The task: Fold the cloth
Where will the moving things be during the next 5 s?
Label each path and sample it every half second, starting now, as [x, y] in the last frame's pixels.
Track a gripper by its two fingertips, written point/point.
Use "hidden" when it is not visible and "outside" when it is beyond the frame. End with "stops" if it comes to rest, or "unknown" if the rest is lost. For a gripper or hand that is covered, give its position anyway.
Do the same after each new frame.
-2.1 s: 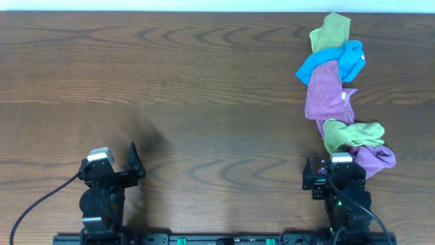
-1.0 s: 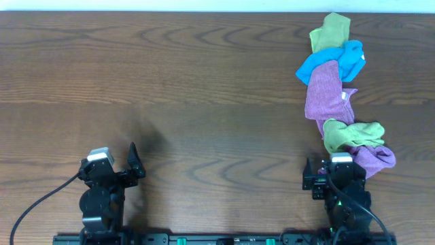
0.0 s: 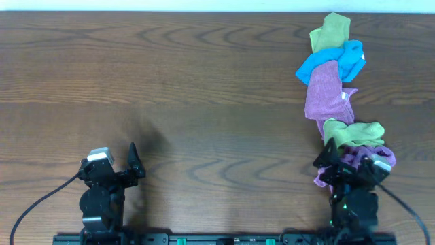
purple cloth: [353, 169] [353, 169] [353, 169] [352, 170] [350, 155] [318, 65] [252, 73] [217, 36] [209, 82] [208, 96] [208, 96]
robot's right gripper: [332, 138]/[363, 154] [356, 138]/[375, 169] [347, 150]/[369, 177] [341, 168]/[351, 180] [349, 150]/[349, 150] [340, 45]/[340, 45] [243, 63]/[243, 63] outside [247, 57]/[281, 59] [236, 99]/[245, 98] [228, 108]/[245, 101]

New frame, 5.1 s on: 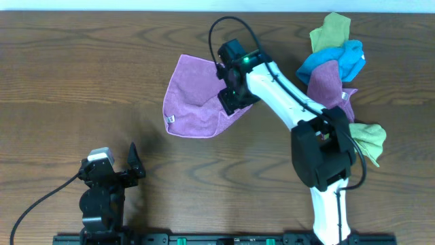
purple cloth: [208, 96] [209, 95] [210, 98] [212, 99] [217, 103] stops
robot's right gripper: [227, 111]/[244, 103] [239, 113]/[239, 113] [245, 124]/[249, 122] [251, 126]/[251, 126] [235, 145]/[256, 134] [226, 136]/[247, 123] [235, 160]/[253, 140] [247, 166]/[272, 152] [238, 163]/[261, 145] [234, 150]/[258, 133] [254, 143]/[277, 127]

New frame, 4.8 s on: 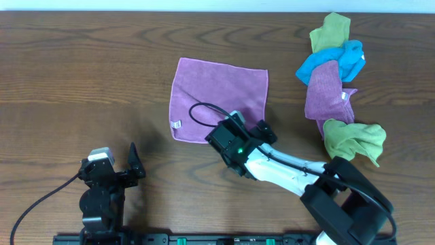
robot's left gripper: [99, 152]/[134, 147] [99, 152]/[134, 147] [99, 152]/[134, 147] [99, 152]/[134, 147] [99, 152]/[134, 147] [99, 152]/[134, 147] [119, 146]/[150, 146] [129, 107]/[159, 109] [178, 63]/[204, 70] [182, 63]/[204, 71] [191, 65]/[191, 65]
robot's right gripper: [244, 144]/[267, 128] [263, 143]/[284, 126] [264, 140]/[285, 122] [273, 137]/[291, 116] [270, 104]/[296, 93] [255, 163]/[287, 148] [253, 187]/[289, 167] [231, 136]/[266, 123] [251, 114]/[282, 111] [257, 114]/[282, 113] [262, 118]/[279, 116]

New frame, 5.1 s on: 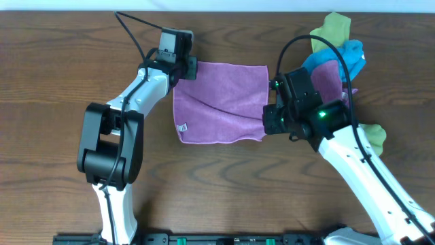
purple cloth: [222, 102] [222, 102] [222, 102] [212, 97] [205, 94] [204, 94] [203, 93] [201, 95] [199, 97] [204, 100] [205, 101]
robot's left gripper: [191, 62]/[191, 62] [190, 67]/[190, 67] [187, 69]/[187, 69] [180, 69]/[180, 69] [159, 67]/[159, 67] [159, 67]/[159, 67] [159, 67]/[159, 67] [158, 66]/[160, 66] [146, 38]/[156, 39] [157, 81]/[158, 81] [169, 94]/[169, 94]
robot's right gripper: [265, 118]/[276, 117] [270, 125]/[270, 125] [267, 135]/[267, 135] [268, 145]/[268, 145] [255, 125]/[255, 125] [247, 116]/[247, 116] [249, 127]/[249, 127] [249, 132]/[249, 132] [237, 141]/[237, 141] [248, 143]/[248, 143] [241, 125]/[257, 120]

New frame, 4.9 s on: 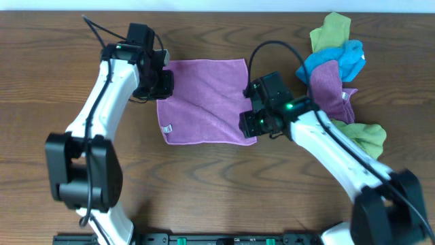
robot's left gripper: [169, 94]/[170, 94] [166, 126]/[167, 125] [165, 135]/[185, 126] [168, 134]/[186, 122] [141, 134]/[163, 123] [149, 146]/[167, 134] [160, 143]/[175, 131] [163, 141]/[173, 131] [171, 140]/[173, 138] [173, 139]/[173, 139] [174, 138]/[175, 137]
robot's right gripper: [240, 128]/[255, 125] [262, 132]/[280, 131] [259, 138]/[277, 137] [258, 138]/[276, 138] [258, 138]/[276, 137] [255, 133]/[270, 133] [257, 134]/[271, 136] [256, 139]/[269, 142] [257, 140]/[270, 143] [248, 144]/[262, 146] [246, 143]/[258, 145]

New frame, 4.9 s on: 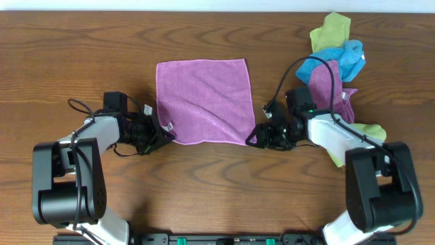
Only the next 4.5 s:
purple cloth: [205, 101] [205, 101] [205, 101] [205, 101] [205, 101] [205, 101] [205, 100] [203, 91] [201, 82] [200, 73]
robot's left gripper: [174, 138]/[175, 137] [175, 138]/[175, 137] [175, 138]/[175, 137] [175, 138]/[175, 137] [175, 138]/[175, 137] [175, 138]/[175, 137] [175, 138]/[175, 138] [160, 102]/[161, 102] [158, 89]/[158, 89] [157, 48]/[158, 47]
robot's right gripper: [247, 143]/[260, 145] [247, 143]/[253, 144] [247, 143]/[256, 147] [255, 139]/[265, 143] [253, 137]/[262, 140] [251, 138]/[258, 141] [254, 142]/[254, 142] [252, 108]/[252, 108] [246, 90]/[246, 90] [246, 49]/[246, 49]

